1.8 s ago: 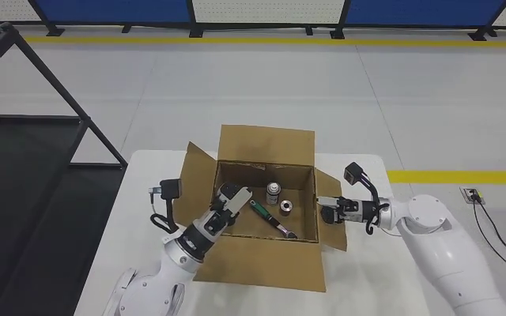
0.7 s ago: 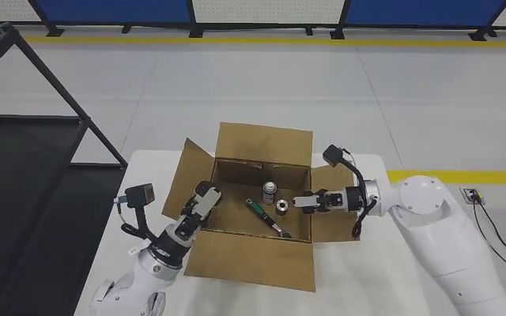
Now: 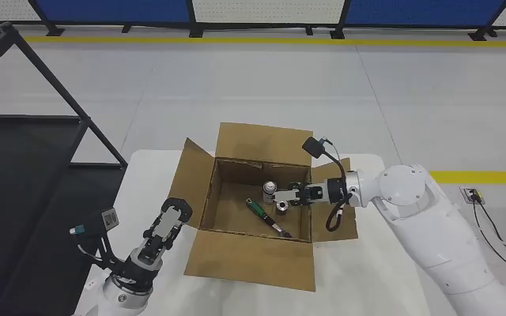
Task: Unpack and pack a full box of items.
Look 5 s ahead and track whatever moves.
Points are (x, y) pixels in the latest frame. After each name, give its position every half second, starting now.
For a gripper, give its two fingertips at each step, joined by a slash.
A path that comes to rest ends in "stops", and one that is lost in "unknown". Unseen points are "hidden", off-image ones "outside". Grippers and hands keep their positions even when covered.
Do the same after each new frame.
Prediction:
white spray can: (270, 193) (270, 193) (270, 193) (270, 193) (270, 193) (267, 189) (264, 185) (264, 182) (276, 181) (288, 181) (332, 172)
robot's left gripper: (181, 200)/(174, 210) (162, 196)/(145, 201) (121, 202)/(81, 203) (121, 201)/(79, 202) (115, 200)/(64, 202) (112, 201)/(59, 204) (111, 202)/(54, 206) (125, 201)/(78, 202) (134, 199)/(92, 198) (142, 200)/(105, 196) (142, 200)/(105, 196)
robot's right gripper: (275, 197)/(290, 194) (255, 210)/(281, 195) (247, 204)/(281, 183) (250, 205)/(283, 184) (254, 204)/(286, 183) (254, 199)/(284, 182) (260, 193)/(271, 187) (256, 181)/(267, 173) (286, 188)/(298, 178) (292, 189)/(304, 179) (317, 164)/(332, 157)

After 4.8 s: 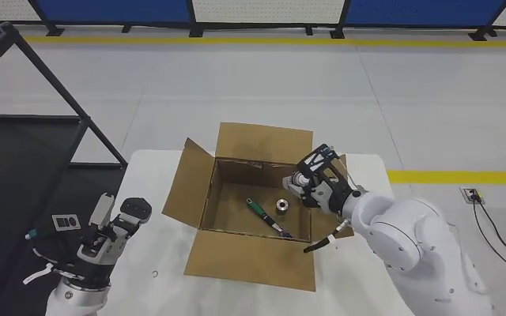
white spray can: (296, 181) (387, 160) (384, 193) (383, 210) (384, 211) (385, 213) (386, 213) (386, 213) (386, 213) hidden hidden
robot's right gripper: (290, 186)/(303, 176) (380, 161)/(397, 159) (379, 192)/(393, 191) (377, 207)/(391, 208) (374, 210)/(388, 211) (377, 209)/(391, 211) (373, 204)/(413, 211) (385, 177)/(438, 172) (338, 198)/(387, 160) (299, 195)/(343, 156) (288, 209)/(325, 164)

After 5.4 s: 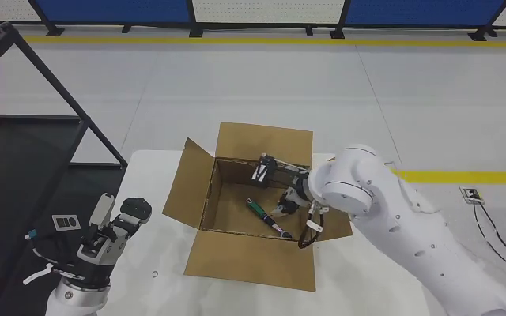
silver metal socket: hidden hidden hidden hidden hidden (281, 207) (281, 204) (280, 201) (275, 190) (270, 186) (273, 196)
robot's right gripper: (272, 218)/(292, 171) (265, 218)/(281, 175) (266, 217)/(283, 175) (274, 222)/(288, 184) (275, 220)/(287, 191) (277, 215)/(286, 197) (278, 217)/(287, 199) (280, 211)/(284, 204) (273, 193)/(277, 185) (266, 188)/(270, 179) (271, 197)/(275, 187)

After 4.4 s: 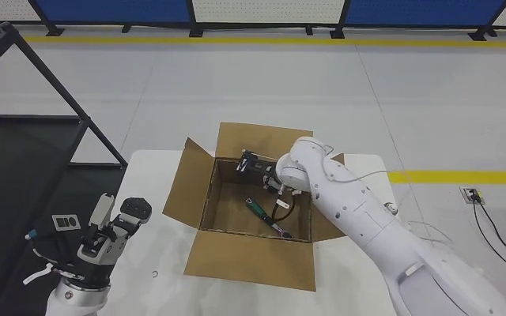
silver metal socket: (269, 184) (274, 196) (270, 198) (317, 180) (355, 170) (362, 192) (368, 215) (364, 218) (361, 220) stops
robot's right gripper: (267, 187)/(271, 178) (271, 197)/(275, 187) (267, 198)/(271, 188) (295, 180)/(301, 169) (362, 176)/(373, 167) (375, 209)/(384, 203) (366, 218)/(374, 213) (362, 222)/(369, 216) (358, 223)/(366, 219) (358, 224)/(366, 220) (355, 221)/(363, 217)

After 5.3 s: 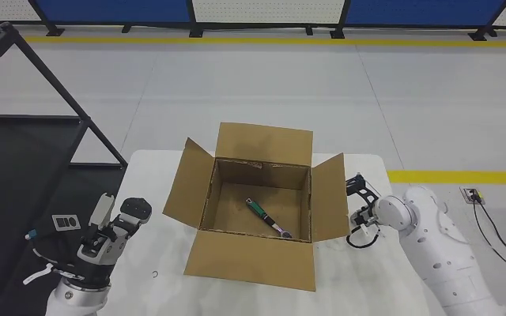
robot's right gripper: (355, 221)/(363, 217) (349, 223)/(368, 214) (351, 216)/(382, 204) (359, 203)/(406, 183) (356, 203)/(403, 178) (348, 189)/(403, 160) (285, 183)/(330, 143) (258, 192)/(294, 155) (249, 209)/(280, 170) (238, 219)/(266, 185) (239, 220)/(268, 188)

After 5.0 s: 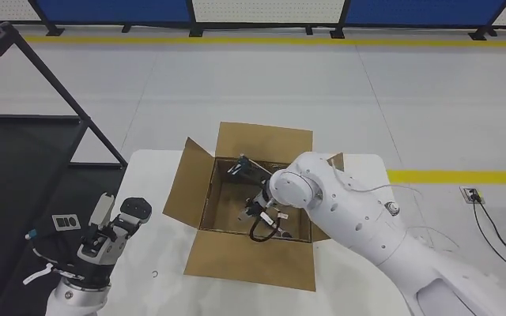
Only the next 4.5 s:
robot's right gripper: (239, 220)/(268, 188) (246, 222)/(278, 195) (256, 218)/(274, 203) (258, 223)/(276, 207) (258, 222)/(273, 208) (255, 219)/(280, 199) (260, 223)/(279, 207) (264, 228)/(280, 215) stops

